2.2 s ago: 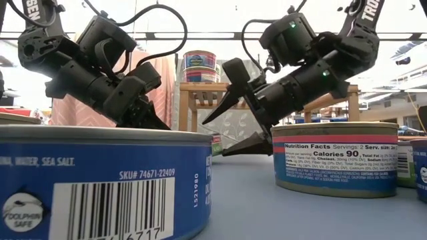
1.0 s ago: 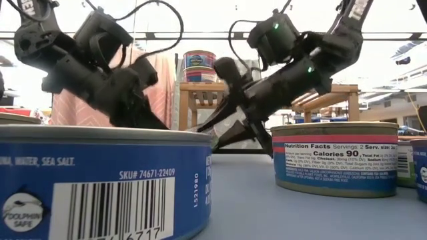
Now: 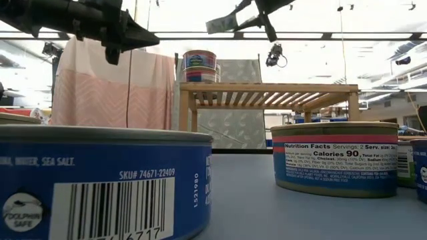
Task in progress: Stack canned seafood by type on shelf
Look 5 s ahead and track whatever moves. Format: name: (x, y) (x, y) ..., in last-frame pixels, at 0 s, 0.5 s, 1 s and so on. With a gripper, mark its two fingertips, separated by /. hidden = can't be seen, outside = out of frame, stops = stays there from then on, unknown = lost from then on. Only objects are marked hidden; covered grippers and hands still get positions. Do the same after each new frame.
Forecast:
green-label can: (222, 25) (209, 35) (206, 49) (207, 52) (207, 52) (205, 54) (205, 54) (208, 57) stops
robot's right gripper: (227, 17)/(230, 25) (214, 28)/(216, 36) (212, 43)/(215, 50) (213, 45)/(215, 52) (212, 44)/(215, 51) (209, 47)/(212, 54) (211, 47)/(214, 57) (212, 47)/(217, 62) (213, 49)/(219, 64) (213, 49)/(219, 64) (216, 43)/(221, 58)

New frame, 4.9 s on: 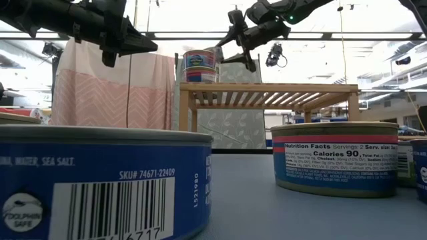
green-label can: (209, 55) (209, 57) (204, 55) (202, 46) stops
robot's left gripper: (158, 48)/(158, 48) (158, 49)/(158, 48) (158, 49)/(158, 49) (158, 49)/(158, 49) (162, 27)/(162, 26) (165, 24)/(166, 22) (166, 28)/(167, 23) (170, 30)/(172, 22) (187, 37)/(189, 31) (177, 31)/(180, 24) (182, 45)/(186, 37)
robot's right gripper: (215, 45)/(220, 59) (218, 51)/(224, 65) (212, 47)/(218, 60) (212, 41)/(216, 53) (223, 26)/(224, 38) (214, 37)/(211, 30) (216, 24)/(221, 26) (217, 31)/(221, 37) (215, 33)/(219, 42) (215, 36)/(219, 44) (211, 38)/(212, 48)

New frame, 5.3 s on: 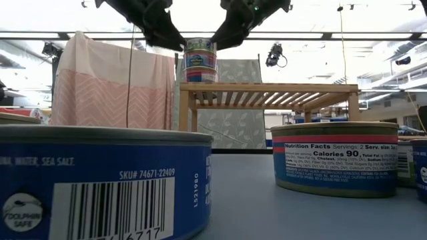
robot's left gripper: (183, 52)/(186, 46) (187, 51)/(190, 43) (189, 48)/(192, 40) (191, 44)/(194, 35) (191, 37)/(195, 29) (200, 46)/(205, 38) (197, 56)/(203, 48) (195, 59)/(202, 52) (194, 58)/(201, 51) (191, 62)/(198, 55) (188, 53)/(196, 47)
robot's right gripper: (212, 39)/(212, 49) (209, 44)/(209, 54) (206, 45)/(206, 54) (206, 36)/(206, 46) (205, 33)/(207, 41) (208, 41)/(211, 45) (204, 35)/(208, 40) (204, 40)/(209, 46) (208, 50)/(212, 55) stops

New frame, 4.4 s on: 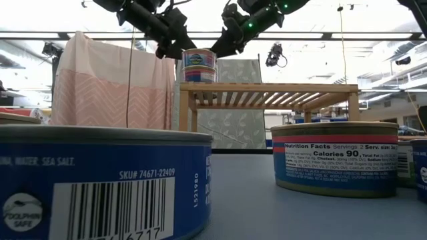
blue and pink salmon can: (335, 159) (335, 159) (335, 159) (335, 159) (335, 159) (330, 158) (306, 156) (281, 154) (265, 152) stops
green-label can: (394, 163) (394, 163) (394, 163) (394, 163) (394, 163) (394, 163) (394, 163) (394, 163) (394, 163) (394, 163) (380, 162)
robot's left gripper: (193, 59)/(200, 52) (189, 56)/(196, 50) (183, 38)/(189, 33) (161, 0)/outside (120, 7)/outside (101, 9)/outside (87, 36)/outside (115, 48)/(111, 3) (103, 73)/(100, 31) (116, 80)/(113, 39) (120, 76)/(117, 33)
robot's right gripper: (208, 50)/(212, 55) (209, 51)/(213, 55) (209, 41)/(213, 46) (233, 5)/(233, 13) outside/(269, 20) (316, 4)/(299, 45) (351, 79)/(333, 113) (302, 131)/(290, 137) (248, 71)/(248, 82) outside/(403, 114) outside/(412, 156)

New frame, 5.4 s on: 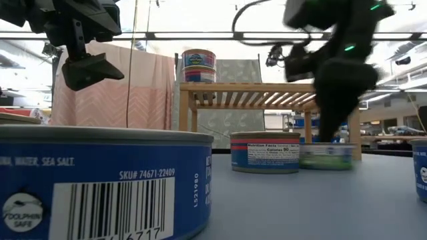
robot's left gripper: (121, 75)/(117, 32) (118, 83)/(113, 46) (143, 76)/(145, 41) (161, 65)/(166, 28) (172, 74)/(178, 37) (177, 100)/(188, 62) (185, 131)/(202, 95) (204, 139)/(221, 103) (211, 153)/(230, 118) stops
robot's right gripper: (320, 146)/(319, 144) (254, 148)/(256, 152) (214, 86)/(222, 92) (254, 82)/(261, 93) (270, 124)/(274, 129) (273, 145)/(274, 145) (282, 154)/(283, 154) (285, 156)/(285, 156) (285, 156)/(285, 157) (258, 126)/(258, 126) (277, 145)/(277, 145)

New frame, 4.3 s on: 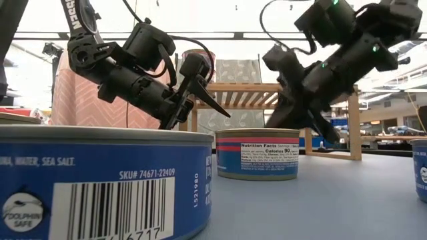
green-label can: hidden hidden hidden hidden (259, 143) hidden (260, 141) (260, 138) (258, 137) (257, 140) (272, 98)
robot's left gripper: (211, 153)/(230, 117) (212, 152)/(230, 117) (212, 153)/(230, 118) (228, 155)/(247, 122) (234, 152)/(249, 125) (237, 147)/(246, 132) (237, 148)/(250, 126) (235, 151)/(252, 123) (238, 149)/(254, 121) (241, 145)/(251, 129) (260, 100)/(264, 80)
robot's right gripper: (261, 134)/(261, 134) (274, 143)/(274, 143) (278, 146)/(278, 146) (279, 147)/(279, 147) (281, 148)/(281, 148) (281, 148)/(281, 148) (288, 156)/(288, 156) (285, 155)/(285, 155) (276, 149)/(276, 149) (276, 148)/(276, 148) (285, 95)/(285, 95)

